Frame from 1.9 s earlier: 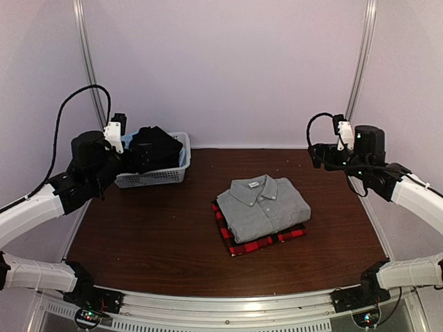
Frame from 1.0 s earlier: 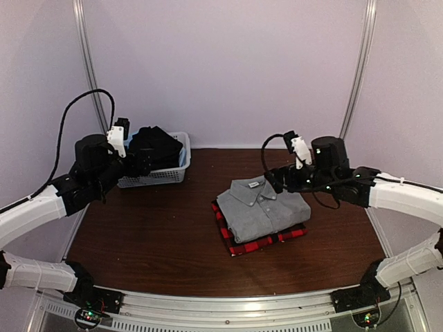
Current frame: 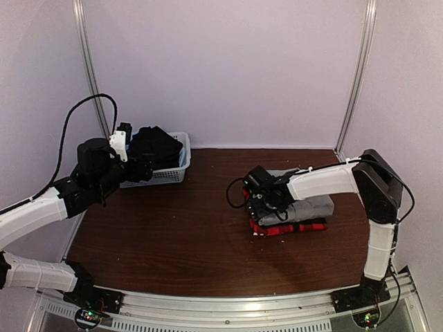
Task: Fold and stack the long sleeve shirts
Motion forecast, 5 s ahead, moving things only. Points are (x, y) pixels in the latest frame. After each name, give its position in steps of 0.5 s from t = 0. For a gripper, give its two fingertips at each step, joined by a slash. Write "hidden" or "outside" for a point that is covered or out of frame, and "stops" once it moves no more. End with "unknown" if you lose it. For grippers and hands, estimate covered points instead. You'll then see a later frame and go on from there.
folded grey shirt: (292, 198) (333, 192) (334, 191) (334, 190) (334, 187) (334, 177) stops
folded red plaid shirt: (285, 207) (326, 199) (327, 199) (327, 198) (327, 196) (330, 186) stops
black long sleeve shirt: (152, 151) (152, 151) (152, 151) (152, 151) (152, 151) (152, 151) (152, 151) (161, 136) (226, 186) (246, 205) (244, 204)
left gripper: (153, 160)/(151, 176) (154, 160)/(152, 177) (159, 163)/(156, 179) (165, 166)/(161, 181) (166, 166)/(162, 181) (154, 157)/(152, 171) (148, 158)/(144, 169) (171, 107)/(170, 112) (216, 118)/(216, 121) (228, 130)/(228, 133) (228, 132)/(228, 135)
right gripper: (249, 205)/(257, 219) (293, 188)/(298, 201) (302, 198)/(304, 210) (310, 208)/(310, 219) (317, 210)/(316, 220) (323, 191)/(322, 201) (327, 184)/(326, 197) (317, 178)/(322, 191) (306, 170)/(317, 186) (298, 162)/(309, 178) (292, 154)/(299, 167)

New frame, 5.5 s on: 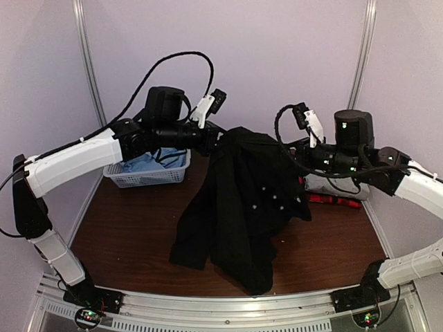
black long sleeve shirt: (242, 203) (245, 163) (261, 178) (267, 197) (270, 205) (261, 201) (243, 196) (238, 199) (238, 199) (238, 201) (238, 203)
white laundry basket: (147, 160) (147, 160) (147, 160) (147, 160) (147, 160) (147, 160) (147, 160) (147, 160) (145, 160) (137, 160) (128, 160)
light blue shirt: (147, 153) (147, 153) (147, 153) (147, 153) (147, 153) (147, 153) (147, 153) (147, 153) (144, 153) (136, 152) (128, 152)
left gripper: (228, 134)/(227, 138) (225, 92)/(224, 95) (252, 106)/(251, 110) (233, 167)/(229, 179) (221, 219)/(215, 228) (209, 193)/(205, 196) (193, 140)/(192, 143) (186, 156)/(182, 168) (171, 162)/(166, 173) (159, 168)/(154, 177) (146, 174)/(142, 181)
right gripper: (284, 146)/(289, 156) (289, 115)/(289, 119) (296, 123)/(297, 126) (307, 147)/(309, 157) (312, 165)/(315, 178) (312, 174)/(316, 188) (301, 188)/(306, 203) (276, 208)/(284, 222) (272, 215)/(279, 227) stops

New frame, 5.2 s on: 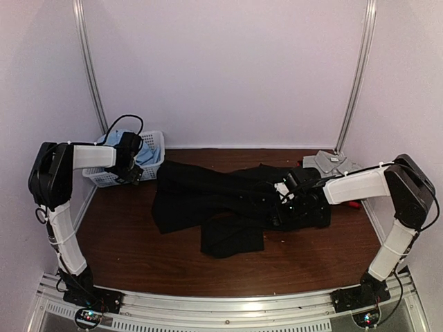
black long sleeve shirt: (237, 204) (237, 204) (238, 204) (240, 204) (241, 204) (243, 203) (243, 199) (238, 194) (238, 194) (235, 193) (234, 196)
left gripper: (141, 177)/(136, 183) (162, 189)/(157, 198) (181, 202)/(174, 214) (188, 223)/(180, 231) (189, 237)/(183, 242) (187, 216)/(185, 218) (184, 164)/(183, 167) (176, 132)/(175, 135) (182, 130)/(181, 133) (177, 127)/(175, 130) (170, 137)/(168, 140)
right gripper: (270, 215)/(276, 225) (273, 220)/(277, 227) (277, 222)/(280, 225) (283, 207)/(286, 211) (287, 198)/(290, 204) (288, 196)/(293, 207) (289, 199)/(297, 212) (281, 207)/(290, 220) (263, 212)/(271, 222) (261, 208)/(265, 214) (288, 198)/(290, 203)

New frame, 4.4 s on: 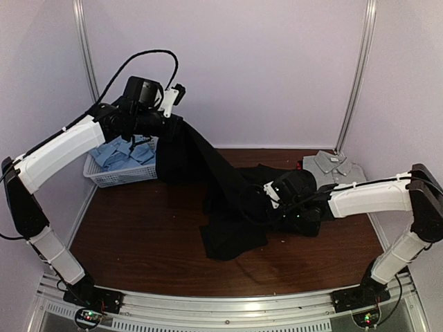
black long sleeve shirt: (235, 193) (232, 194) (243, 200) (242, 201) (242, 201) (242, 201) (241, 201) (241, 201) (239, 195) (233, 169) (236, 149)
left gripper: (180, 125)/(179, 129) (164, 134)/(162, 138) (195, 147)/(194, 150) (197, 144)/(196, 147) (195, 144)/(193, 147) (194, 144)/(193, 147) (192, 144)/(191, 147) (192, 146)/(190, 149) (179, 144)/(178, 147) (138, 114)/(138, 117) (96, 75)/(97, 78)
right gripper: (255, 210)/(260, 216) (284, 201)/(286, 206) (304, 184)/(307, 190) (293, 207)/(300, 220) (291, 223)/(299, 235) (288, 228)/(295, 240) (284, 232)/(291, 245) (283, 236)/(288, 244) (291, 219)/(294, 223) (312, 160)/(313, 164) (365, 101)/(364, 105)

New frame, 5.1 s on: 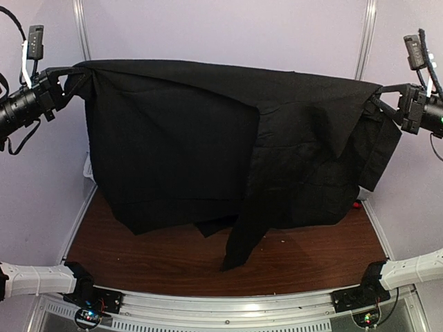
black long sleeve shirt: (237, 147) (234, 144) (239, 153) (236, 160) (237, 139) (232, 176) (229, 213) (228, 221) (231, 214) stops
left gripper: (90, 70)/(91, 73) (64, 62)/(65, 64) (96, 57)/(97, 60) (140, 75)/(140, 79) (106, 66)/(107, 69) (96, 91)/(96, 94) (152, 144)/(151, 147) (172, 150)/(171, 153) (179, 146)/(177, 148) (180, 141)/(178, 147) (179, 134)/(177, 143)
right gripper: (373, 92)/(372, 96) (395, 83)/(393, 89) (378, 81)/(375, 86) (322, 89)/(323, 93) (356, 82)/(355, 87) (368, 106)/(367, 111) (301, 157)/(302, 161) (278, 168)/(280, 172) (286, 162)/(289, 165) (288, 165)/(291, 172) (287, 170)/(290, 183)

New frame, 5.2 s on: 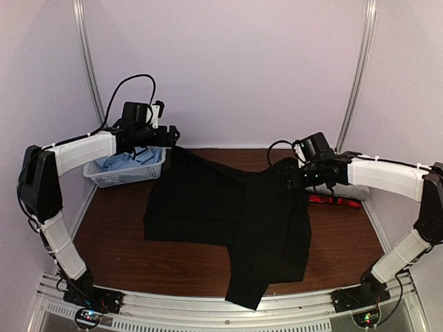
left gripper: (178, 131)/(176, 142) (204, 181)/(198, 193) (206, 184)/(199, 196) (206, 185)/(200, 198) (206, 186)/(200, 198) (206, 187)/(200, 200) (206, 187)/(199, 200) (205, 186)/(199, 199) (205, 186)/(199, 199) (203, 190)/(197, 202) (199, 195)/(192, 207)
right gripper: (286, 172)/(290, 187) (281, 214)/(287, 227) (279, 219)/(286, 231) (280, 222)/(286, 233) (284, 224)/(287, 230) (285, 211)/(286, 214) (282, 172)/(283, 175) (279, 136)/(281, 139) (277, 117)/(278, 120) (285, 118)/(286, 124) (298, 131)/(300, 142)

